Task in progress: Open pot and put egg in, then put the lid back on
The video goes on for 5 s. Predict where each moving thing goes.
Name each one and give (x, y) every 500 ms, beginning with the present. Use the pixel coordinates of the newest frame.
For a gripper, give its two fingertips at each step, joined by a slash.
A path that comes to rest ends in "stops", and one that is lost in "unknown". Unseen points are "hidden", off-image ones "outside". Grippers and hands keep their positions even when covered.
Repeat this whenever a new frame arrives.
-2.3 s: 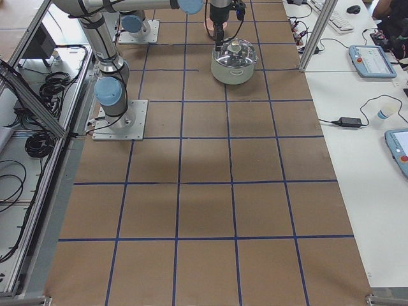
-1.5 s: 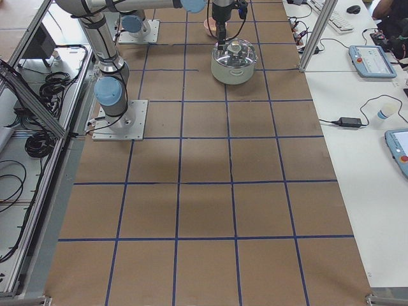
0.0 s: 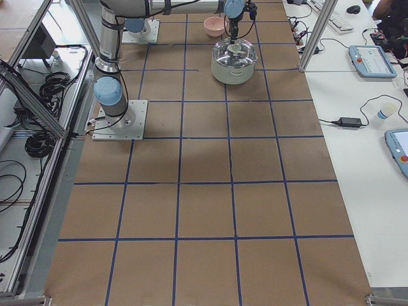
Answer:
glass pot lid: (235, 52) (235, 52) (235, 52) (235, 52) (235, 51) (236, 46) (229, 47) (220, 50) (211, 54) stops
robot's left gripper: outside outside/(211, 3) (210, 8)/(212, 15) (210, 12)/(213, 20) (211, 17)/(215, 24) (214, 21)/(217, 28) (215, 22)/(217, 29) (216, 23)/(217, 30) (216, 24)/(215, 31) (214, 26)/(213, 33) (213, 27)/(212, 34)
robot's right gripper: (231, 34)/(232, 45) (232, 41)/(233, 51) (234, 42)/(235, 52) (234, 43)/(235, 52) (235, 45)/(236, 51) (236, 40)/(237, 46) (229, 25)/(230, 31) (224, 30)/(224, 36) (215, 43)/(214, 50) stops

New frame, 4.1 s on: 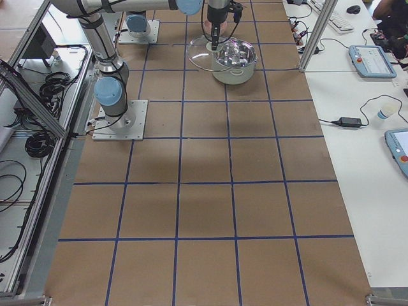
robot's left gripper: (216, 24)/(215, 31) (214, 26)/(213, 33) (213, 28)/(212, 34) (213, 30)/(212, 34) (213, 30)/(212, 34) (213, 30)/(213, 33) (215, 26)/(215, 29) (217, 20)/(217, 23) (224, 18)/(224, 22) (231, 21)/(231, 24) (234, 30)/(234, 33)

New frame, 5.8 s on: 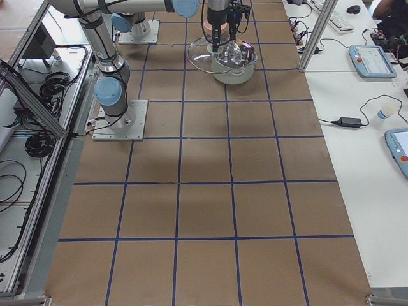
glass pot lid: (211, 55) (217, 53) (223, 50) (229, 46) (233, 43) (234, 46) (234, 49) (234, 51) stops
brown egg: (238, 42) (236, 48) (234, 55) stops
robot's left gripper: (234, 42)/(235, 46) (236, 39)/(236, 44) (237, 12)/(239, 19) outside outside outside outside outside stops
robot's right gripper: (215, 45)/(215, 52) (215, 45)/(216, 52) (225, 40)/(226, 47) (234, 31)/(235, 37) (232, 37)/(236, 42) (233, 41)/(236, 47) (233, 42)/(236, 48) stops

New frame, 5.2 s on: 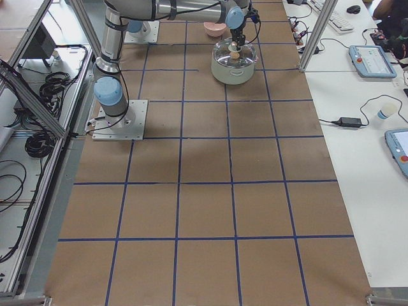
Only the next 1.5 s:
robot's right gripper: (234, 44)/(238, 51) (235, 33)/(242, 43) (230, 27)/(234, 38) (220, 37)/(222, 49)

